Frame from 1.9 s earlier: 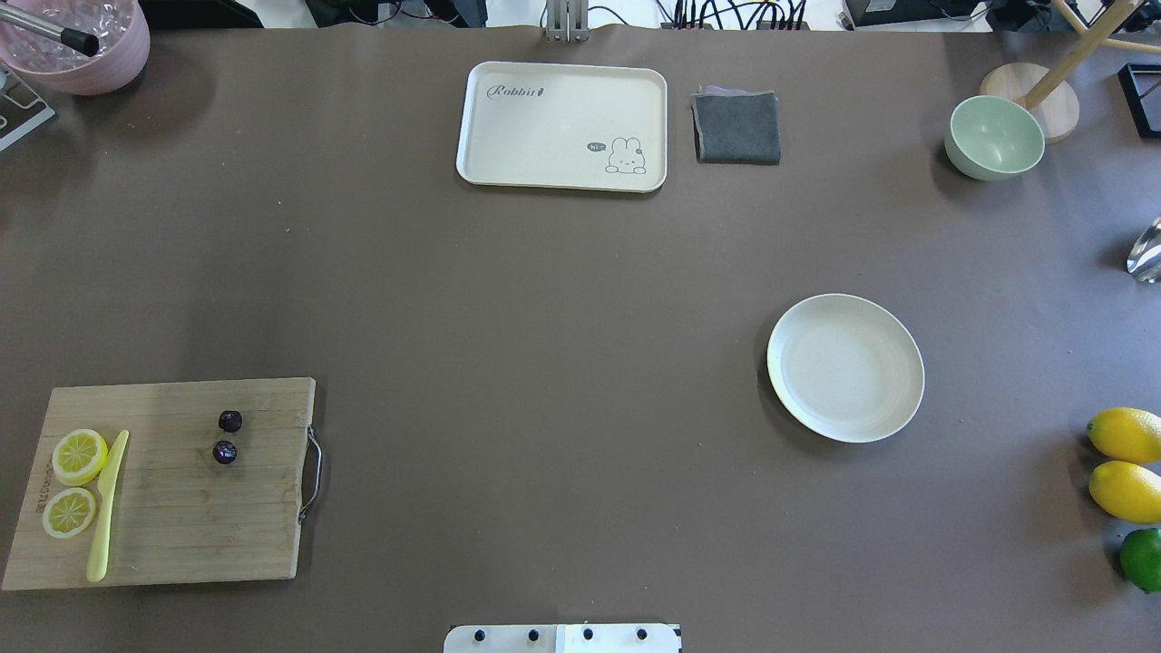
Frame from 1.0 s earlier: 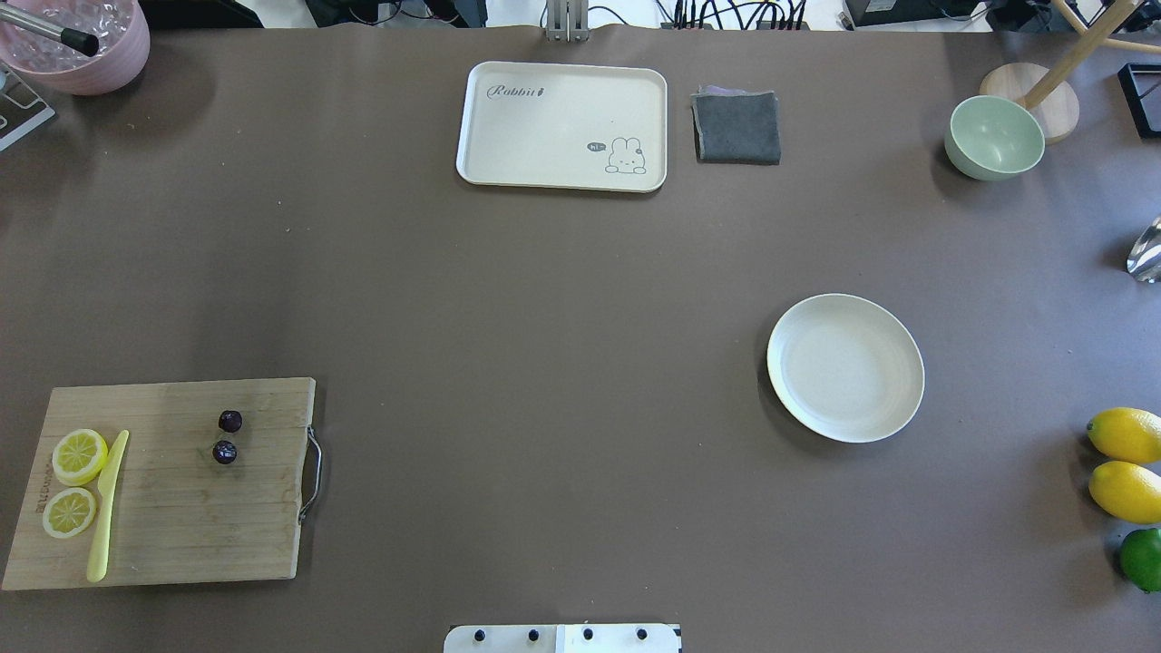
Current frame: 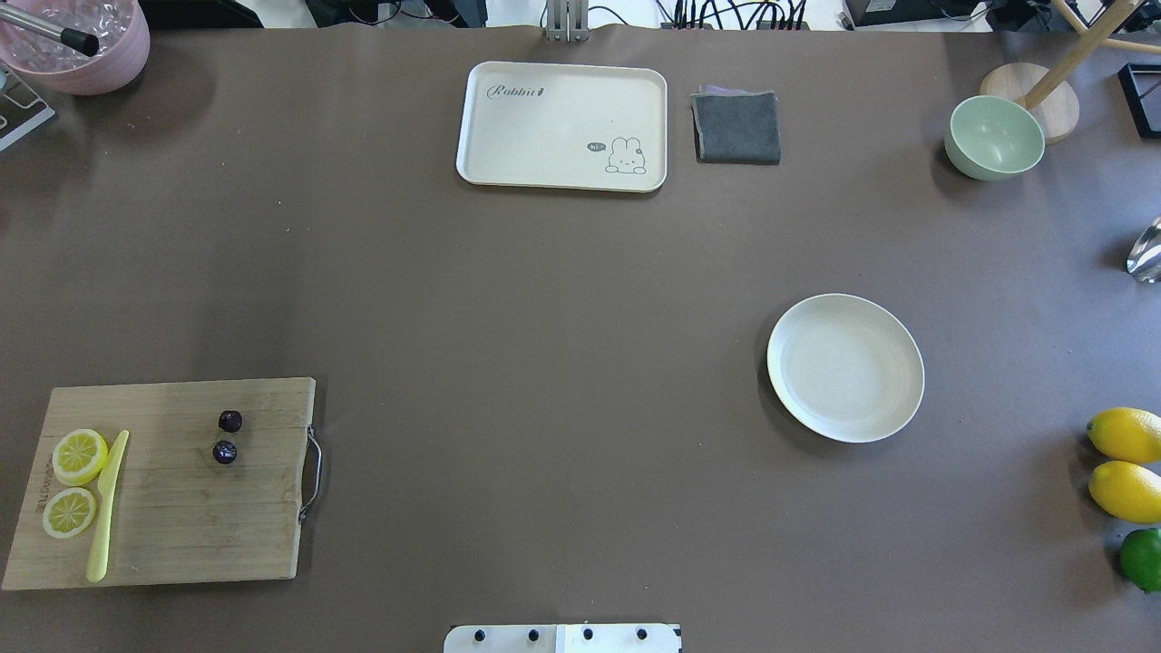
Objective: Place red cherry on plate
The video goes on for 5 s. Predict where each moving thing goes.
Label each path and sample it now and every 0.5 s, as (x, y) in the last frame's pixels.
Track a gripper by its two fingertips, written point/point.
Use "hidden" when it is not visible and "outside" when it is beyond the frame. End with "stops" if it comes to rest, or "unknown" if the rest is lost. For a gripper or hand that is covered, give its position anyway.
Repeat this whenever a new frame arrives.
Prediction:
robot's right gripper: outside outside outside outside outside outside outside outside (1053, 292)/(1102, 283) (959, 275)/(1011, 268) (882, 297)/(933, 290)

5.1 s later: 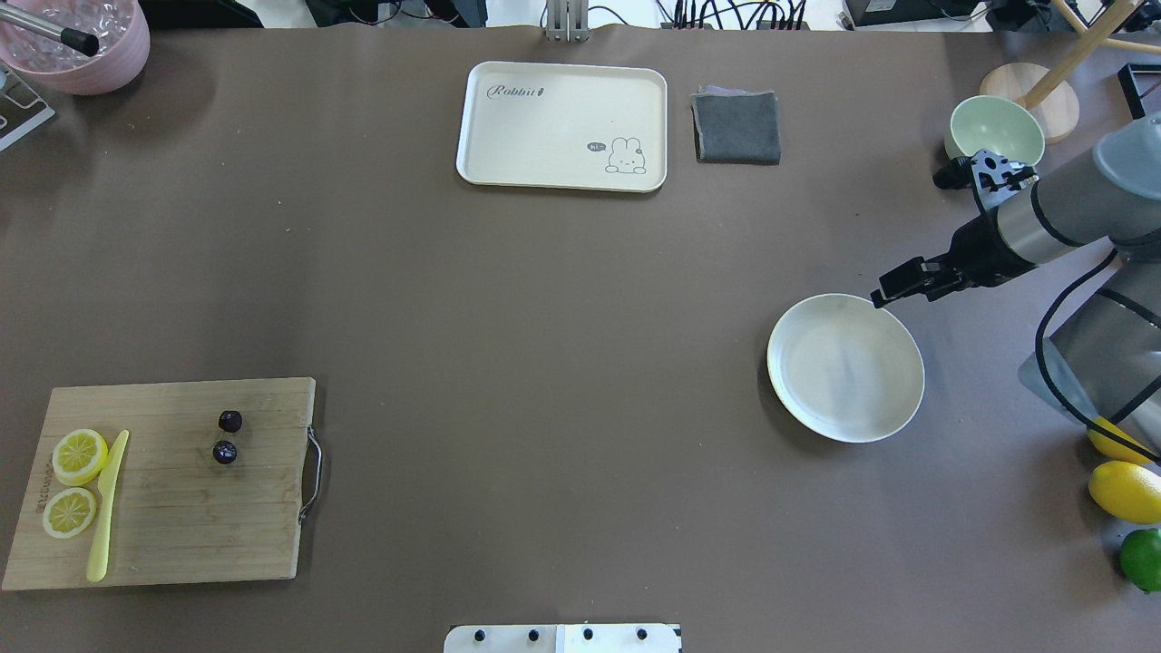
round cream plate: (845, 368) (842, 369) (807, 367) (721, 359) (635, 350) (560, 354) (541, 373) stops
pair of dark red cherries: (227, 437) (227, 437) (227, 437) (227, 437) (227, 437) (227, 437) (227, 437) (227, 437) (227, 437) (230, 436) (262, 426)
robot's left gripper: outside outside outside outside outside (42, 343)/(107, 334) (131, 396)/(185, 396) (194, 415)/(238, 420) (217, 423)/(252, 428) (228, 427)/(242, 429) (254, 415)/(261, 416)
robot's right gripper: (877, 301)/(927, 294) (872, 332)/(911, 326) (884, 338)/(888, 337) (841, 324)/(844, 324) (713, 330)/(716, 331) (633, 359)/(636, 359) (613, 376)/(616, 377) (601, 364)/(635, 369) (621, 339)/(681, 350) (672, 335)/(732, 346) (778, 321)/(836, 331)

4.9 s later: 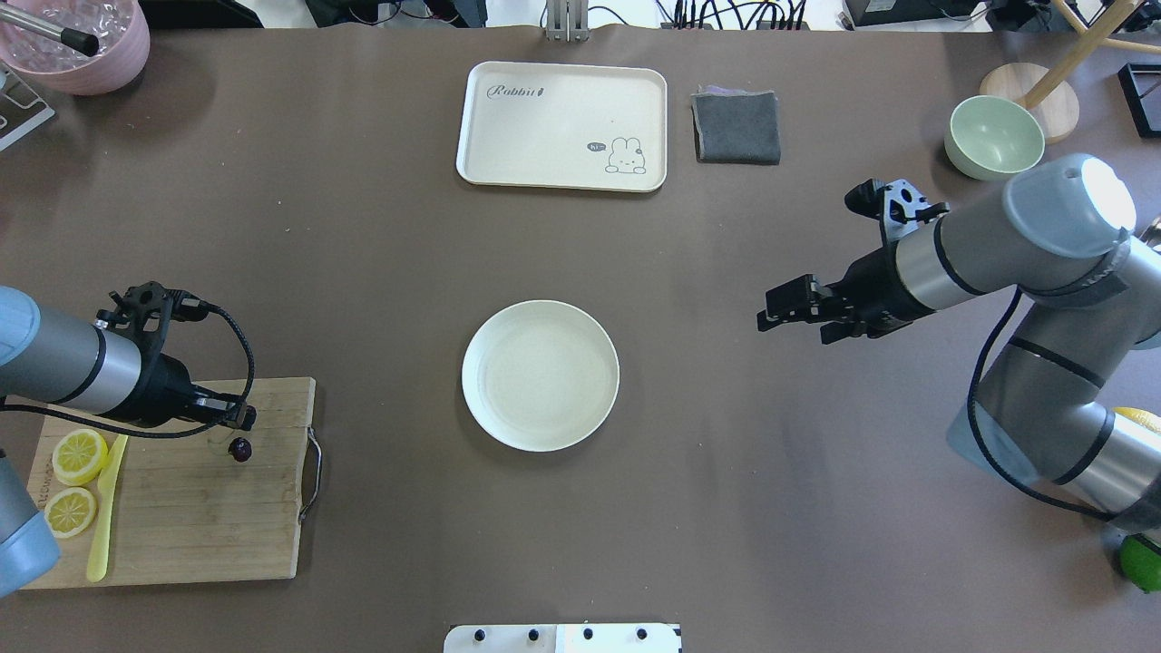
pair of dark red cherries: (241, 434) (372, 391) (503, 376) (546, 381) stops
robot's left gripper: (245, 419)/(253, 420) (371, 373)/(379, 372) (498, 361)/(506, 360) (537, 369)/(548, 367) (507, 354)/(548, 347) (317, 291)/(383, 296) (1, 232)/(66, 261) outside outside outside outside
robot's right gripper: (762, 324)/(821, 335) (868, 319)/(925, 324) (934, 324)/(990, 324) (962, 327)/(1019, 325) (972, 321)/(1029, 320) (1042, 283)/(1102, 277) (1132, 266)/outside outside outside stops

